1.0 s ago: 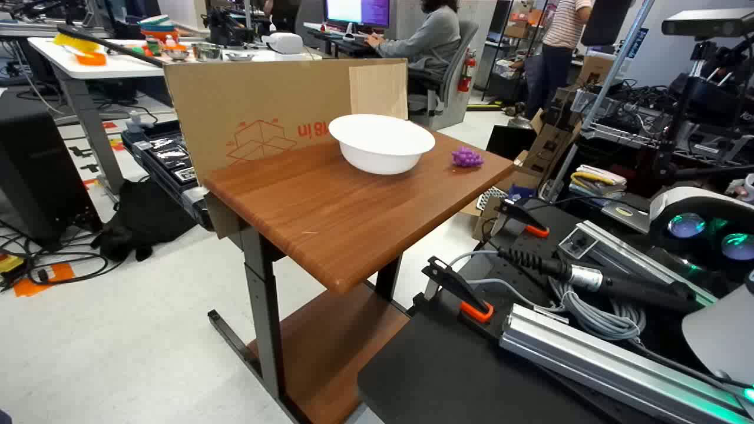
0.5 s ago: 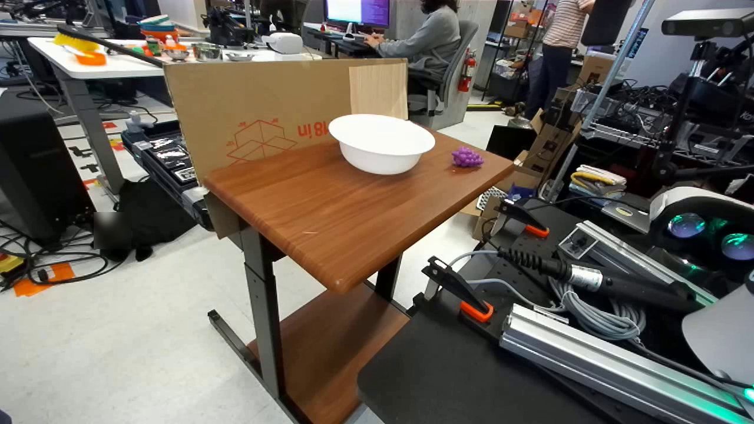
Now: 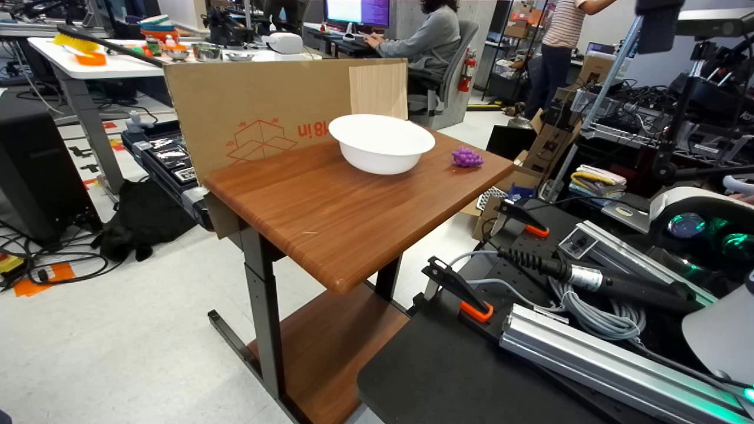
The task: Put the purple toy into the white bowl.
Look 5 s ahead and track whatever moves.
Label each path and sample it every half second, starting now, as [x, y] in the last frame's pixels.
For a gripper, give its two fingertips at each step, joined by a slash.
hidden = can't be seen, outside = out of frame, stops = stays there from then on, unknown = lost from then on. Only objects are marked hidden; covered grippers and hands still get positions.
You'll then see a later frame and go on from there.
gripper: [655, 51]/[659, 18] [664, 53]/[714, 33] [663, 55]/[717, 38] [638, 34]/[703, 25] [587, 9]/[638, 1] [541, 52]/[559, 49] [501, 53]/[502, 49] [497, 32]/[499, 26] [483, 38]/[503, 39] [478, 41]/[501, 44] [460, 59]/[475, 67]

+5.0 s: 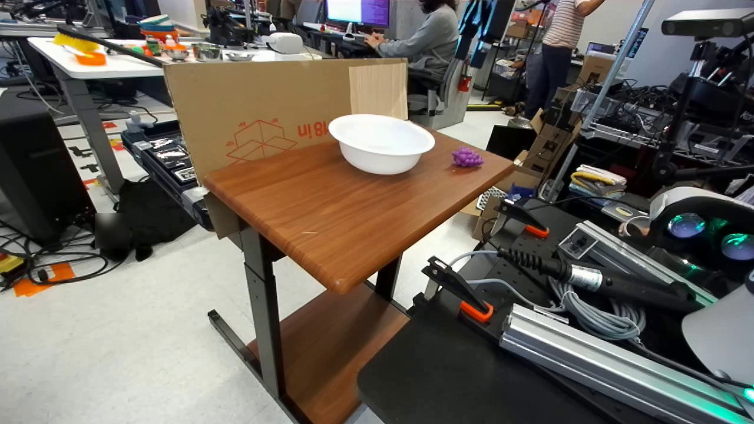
purple toy grapes: [468, 158] [468, 158] [468, 158] [468, 158] [468, 158] [468, 158] [468, 158] [468, 158] [468, 158] [466, 155] [445, 141]
gripper: [460, 59]/[475, 67] [442, 101]/[447, 109] [439, 125]/[441, 130] [447, 126]/[449, 130] [460, 128]/[476, 136] [456, 126]/[472, 136] [447, 128]/[459, 141] [449, 143]/[460, 155] [459, 155]/[466, 165] [461, 157]/[464, 163] [435, 130]/[439, 136]

